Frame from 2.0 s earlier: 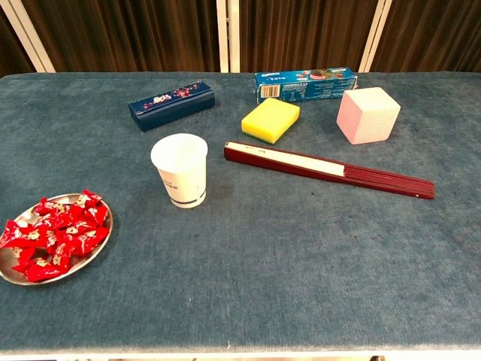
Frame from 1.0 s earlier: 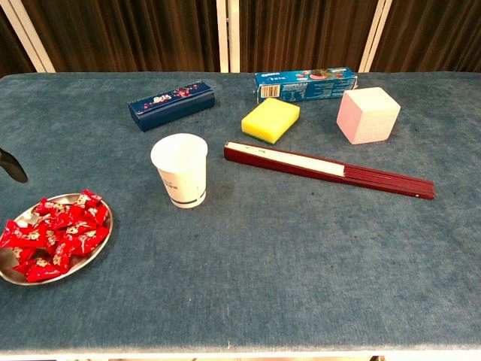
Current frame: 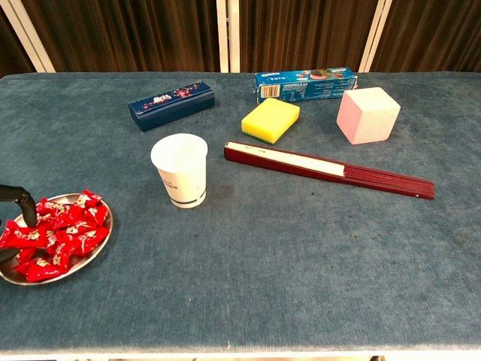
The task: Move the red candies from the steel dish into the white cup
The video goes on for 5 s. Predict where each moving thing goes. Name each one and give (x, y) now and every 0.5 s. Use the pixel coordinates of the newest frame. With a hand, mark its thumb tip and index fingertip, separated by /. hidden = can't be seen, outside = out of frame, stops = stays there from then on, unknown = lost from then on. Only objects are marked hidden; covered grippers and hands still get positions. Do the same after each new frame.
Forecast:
red wrapped candy: (23, 236) (48, 189) (119, 130) (165, 133) hidden hidden hidden hidden hidden hidden hidden
red wrapped candy: (68, 217) (68, 217) (68, 217) (68, 217) (68, 216) (69, 216) (70, 215) (61, 207) (124, 136) (172, 129) (179, 162)
robot hand: (18, 250)/(32, 225) (45, 195)/(49, 181) (115, 134)/(119, 120) (157, 138)/(164, 114) (128, 162)/(142, 122) (80, 216)/(94, 182) (69, 227)/(78, 202) (66, 204)/(64, 195) (129, 127)/(125, 123) (177, 125)/(174, 118) (119, 126)/(133, 90)

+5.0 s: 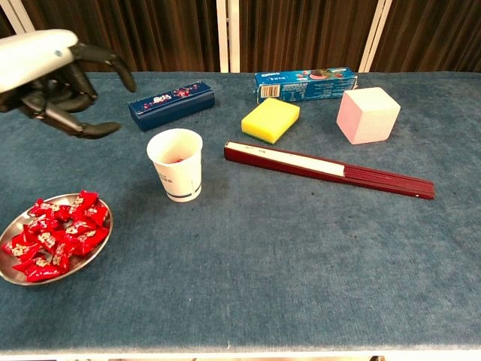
red wrapped candy: (49, 210) (49, 210) (49, 209) (50, 210) (54, 189) (99, 134) (158, 132) (165, 152) (168, 159) stops
red wrapped candy: (83, 203) (83, 203) (83, 203) (83, 203) (87, 200) (97, 197) (97, 197) (97, 197) (97, 197) (94, 197) (77, 197)
red wrapped candy: (95, 215) (95, 215) (95, 215) (95, 213) (95, 212) (95, 212) (95, 212) (95, 212) (95, 212) (91, 213) (81, 214)
robot hand: (119, 126)/(133, 90) (51, 196)/(67, 168) (47, 213)/(59, 188) (50, 219)/(58, 202) (58, 196)/(60, 183) (103, 142)/(104, 127) (148, 139)/(152, 123) (93, 162)/(104, 134) (88, 190)/(100, 162) (98, 204)/(105, 183) (91, 200)/(94, 190)

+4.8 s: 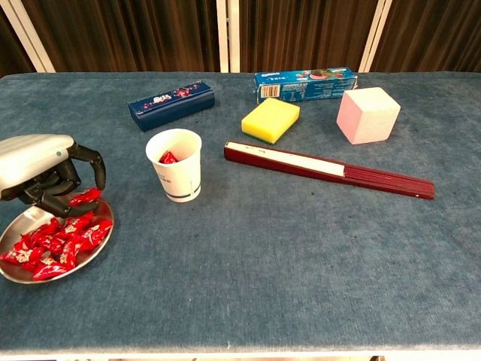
red wrapped candy: (86, 198) (65, 195) (82, 136) (161, 118) (176, 151) (177, 159) stops
red wrapped candy: (83, 216) (78, 212) (77, 213) (77, 213) (77, 213) (77, 213) (78, 212) (75, 211) (67, 210) (70, 181) (128, 132)
robot hand: (98, 204)/(101, 189) (82, 195)/(84, 191) (94, 134)/(94, 131) (174, 117)/(174, 114) (156, 122)/(165, 98) (92, 171)/(106, 142) (77, 210)/(90, 184) (77, 217)/(86, 198) (75, 215)/(78, 202) (79, 184)/(80, 174) (135, 134)/(136, 127)

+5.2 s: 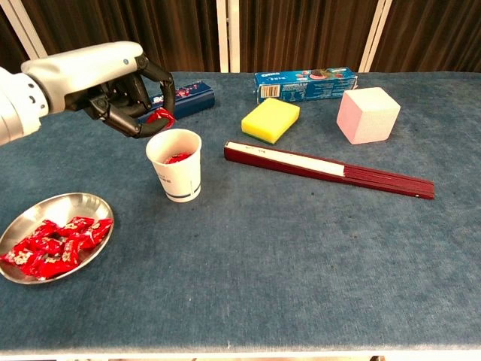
red wrapped candy: (161, 118) (180, 156) stops
red wrapped candy: (75, 226) (75, 226) (75, 226) (76, 226) (76, 223) (75, 225) (96, 158) (152, 127) (169, 146) (171, 157) (171, 157)
robot hand: (168, 120)/(168, 114) (153, 134)/(165, 106) (61, 177)/(83, 152) (71, 223)/(90, 198) (72, 235)/(88, 211) (72, 237)/(83, 216) (93, 168)/(101, 149) (150, 135)/(158, 118) (141, 128)/(156, 101) (97, 178)/(118, 146) (86, 234)/(107, 203)

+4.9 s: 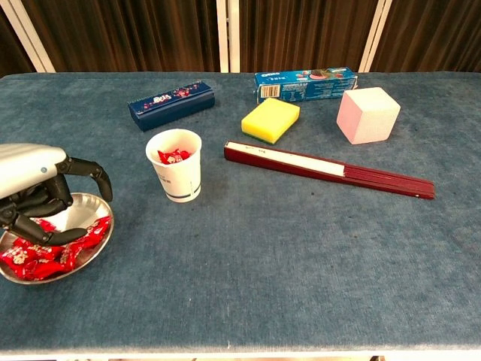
red wrapped candy: (95, 231) (97, 229) (95, 230) (87, 192) (110, 151) (166, 134) (187, 152) stops
red wrapped candy: (35, 231) (35, 231) (36, 225) (37, 223) (38, 222) (38, 222) (38, 222) (38, 222) (38, 222) (34, 221) (79, 139)
red wrapped candy: (44, 250) (41, 250) (35, 246) (36, 244) (36, 242) stops
red wrapped candy: (71, 254) (70, 253) (61, 250) (64, 248) (65, 246) stops
red wrapped candy: (42, 269) (41, 269) (32, 268) (33, 268) (34, 268) (34, 268) (34, 268) (34, 268) (35, 268) stops
robot hand: (86, 232)/(108, 200) (86, 243)/(104, 214) (85, 244)/(101, 216) (82, 203)/(92, 181) (108, 159)/(114, 141) (153, 137)/(162, 115) (120, 156)/(134, 128) (52, 193)/(66, 164) (39, 228)/(51, 202) (41, 227)/(44, 213) (87, 144)/(85, 132)

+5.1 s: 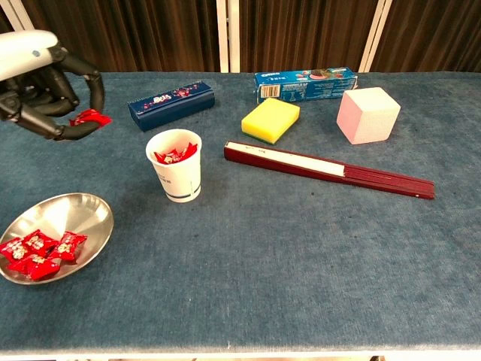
red wrapped candy: (91, 119) (169, 126) (176, 143) stops
red wrapped candy: (15, 249) (15, 249) (15, 249) (15, 249) (15, 249) (16, 250) (30, 230) (94, 159) (166, 122) (171, 152) (171, 152)
red wrapped candy: (40, 242) (40, 242) (40, 242) (40, 242) (40, 242) (42, 244) (58, 234) (66, 229) stops
red wrapped candy: (68, 246) (68, 246) (68, 246) (68, 246) (68, 246) (68, 246) (82, 240) (89, 238) stops
red wrapped candy: (38, 266) (38, 266) (38, 266) (38, 266) (38, 266) (40, 266) (56, 258) (65, 255) stops
robot hand: (98, 124)/(96, 112) (176, 132)/(174, 119) (124, 157)/(138, 126) (21, 205)/(45, 175) (0, 253)/(30, 220) (7, 262)/(34, 234) (29, 241)/(42, 222) (94, 166)/(99, 152) (165, 125)/(171, 108) (152, 148)/(168, 110) (88, 161)/(107, 118)

